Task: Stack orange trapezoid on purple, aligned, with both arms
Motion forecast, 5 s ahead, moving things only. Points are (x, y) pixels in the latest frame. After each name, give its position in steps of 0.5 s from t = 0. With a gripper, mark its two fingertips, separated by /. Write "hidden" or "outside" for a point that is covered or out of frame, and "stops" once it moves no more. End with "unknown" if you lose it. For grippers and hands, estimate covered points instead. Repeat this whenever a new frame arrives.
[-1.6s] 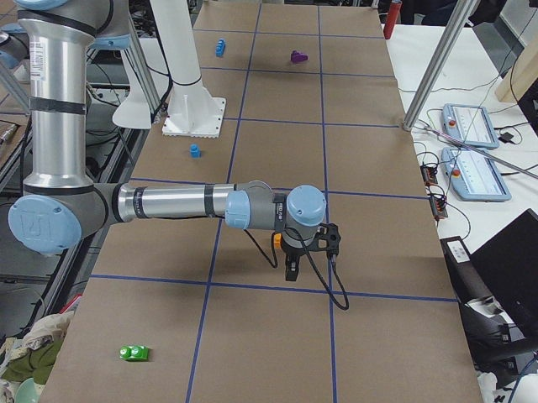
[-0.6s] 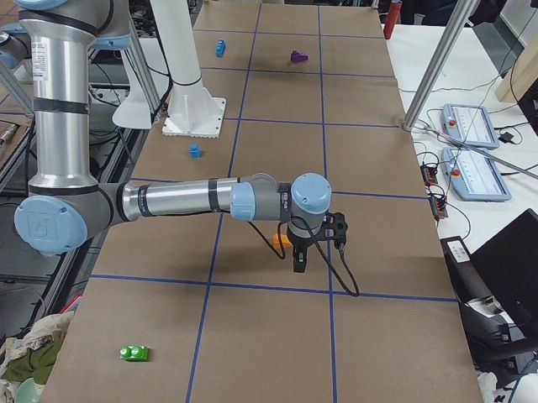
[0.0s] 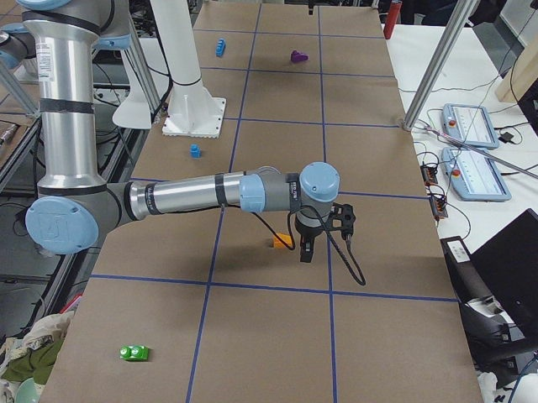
purple trapezoid block: (298, 57) (298, 57) (298, 57) (298, 57) (298, 57) (299, 57) (299, 55) (304, 66) (310, 76) (312, 90) (312, 105)
robot's left gripper: (309, 11)/(308, 19) (302, 33)/(305, 41) (297, 46)/(301, 55) (298, 52)/(302, 60) (296, 55)/(299, 64) (295, 56)/(298, 64) (296, 59)/(297, 62) (300, 57)/(301, 60) (308, 71)/(307, 75) (316, 99)/(313, 103) (316, 111)/(312, 115)
robot's right gripper: (306, 229)/(305, 257) (310, 223)/(309, 251) stops

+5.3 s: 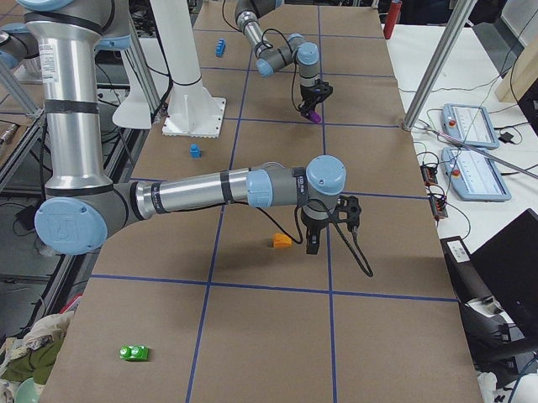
robot's left gripper: (311, 116)/(306, 120) (306, 120)/(301, 124) (307, 120)/(301, 126) (315, 113)/(304, 124) (334, 91)/(327, 101) (341, 71)/(335, 81) (341, 61)/(335, 70) stops
robot's right gripper: (311, 221)/(310, 249) (311, 220)/(311, 248) (312, 219)/(312, 247) (313, 219)/(312, 247) (308, 217)/(309, 245) (291, 214)/(292, 239) (282, 219)/(281, 242) (280, 226)/(280, 248) (282, 227)/(283, 248) (280, 228)/(281, 249) (278, 233)/(279, 248)

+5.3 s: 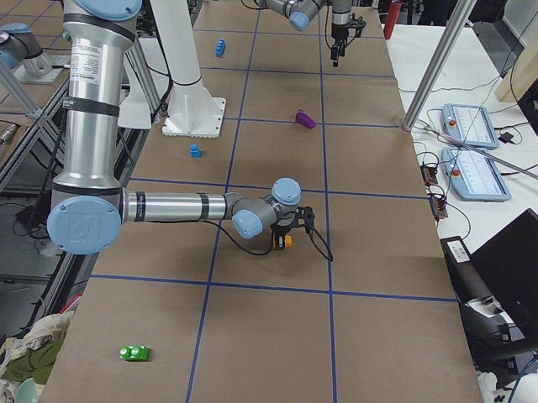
orange trapezoid block: (282, 241) (285, 235) (299, 199) (315, 157) (331, 114) (322, 106) (314, 105) (309, 105) (307, 107) stops
robot's left gripper: (339, 60)/(333, 69) (339, 59)/(333, 69) (340, 53)/(334, 62) (343, 41)/(337, 51) (343, 29)/(336, 39) (339, 25)/(333, 35) stops
robot's right gripper: (278, 234)/(278, 248) (279, 233)/(280, 242) (299, 202)/(299, 211) (326, 150)/(325, 157) (329, 113)/(326, 118) (321, 103)/(317, 107) (311, 104)/(307, 108) (308, 105)/(303, 108) (305, 107)/(300, 110) stops

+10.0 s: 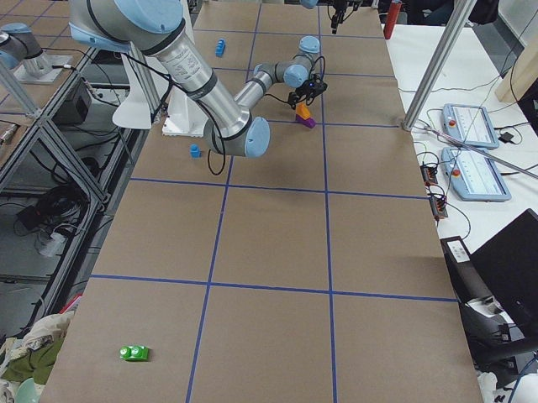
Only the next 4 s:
robot's left gripper: (337, 27)/(331, 37) (337, 26)/(331, 35) (336, 11)/(332, 21) outside/(321, 4) outside/(309, 3) outside stops
robot's right gripper: (306, 100)/(293, 109) (314, 94)/(301, 106) (331, 133)/(327, 150) (327, 206)/(330, 230) (309, 248)/(313, 277) (307, 247)/(307, 277) (300, 245)/(298, 275) stops

